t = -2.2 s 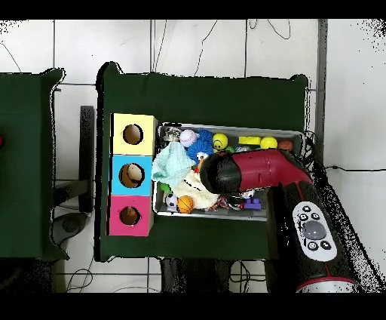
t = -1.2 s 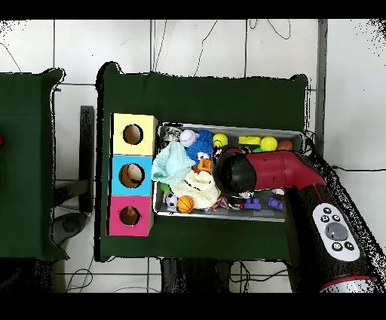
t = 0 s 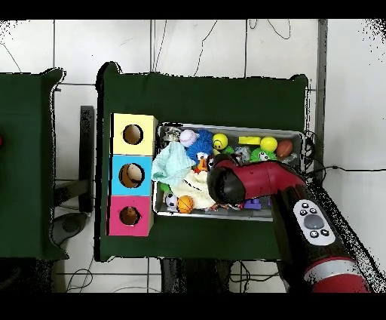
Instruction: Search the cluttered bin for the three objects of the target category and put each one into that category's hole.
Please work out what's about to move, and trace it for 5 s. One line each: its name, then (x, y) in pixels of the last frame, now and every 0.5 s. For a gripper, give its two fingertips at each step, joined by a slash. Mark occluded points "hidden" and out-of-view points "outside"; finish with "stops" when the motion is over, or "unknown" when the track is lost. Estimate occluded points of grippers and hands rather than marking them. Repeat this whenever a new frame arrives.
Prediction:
gripper: (217, 154)/(228, 153) (214, 155)/(225, 153) (209, 154)/(220, 152) (209, 153)/(219, 151) (215, 153)/(215, 153) (216, 152)/(216, 152) (223, 149)/(223, 149) (226, 142)/(226, 142) (219, 143)/(230, 142) (214, 144)/(227, 143) (208, 145)/(220, 144)

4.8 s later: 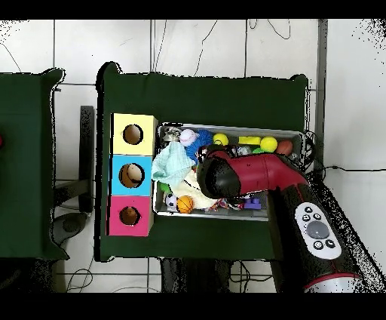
gripper: (209, 145)/(221, 144) (209, 146)/(220, 145) (221, 147)/(233, 146) (211, 151)/(222, 150) (207, 153)/(218, 151) (217, 151)/(228, 150) (223, 154)/(234, 153) (213, 157)/(224, 156) (208, 156)/(219, 154) (211, 153)/(222, 151) (213, 152)/(224, 150)

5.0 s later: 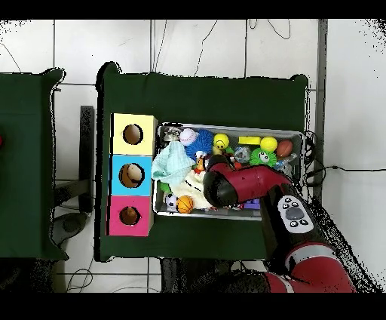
gripper: (213, 152)/(224, 150) (215, 152)/(226, 151) (213, 153)/(224, 151) (213, 154)/(224, 152) (212, 154)/(223, 153) (213, 159)/(224, 160) (217, 159)/(218, 159) (217, 159)/(217, 159) (218, 159)/(218, 159) (222, 154)/(222, 154) (219, 144)/(219, 144)

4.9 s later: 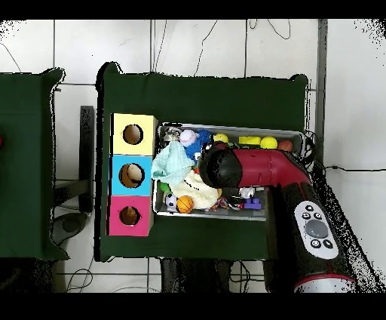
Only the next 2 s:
green and yellow plush toy: hidden hidden (214, 159) (212, 170) (205, 179)
gripper: (220, 145)/(220, 145) (218, 147)/(218, 147) (216, 159)/(216, 159) (212, 173)/(212, 173) (199, 183)/(199, 183)

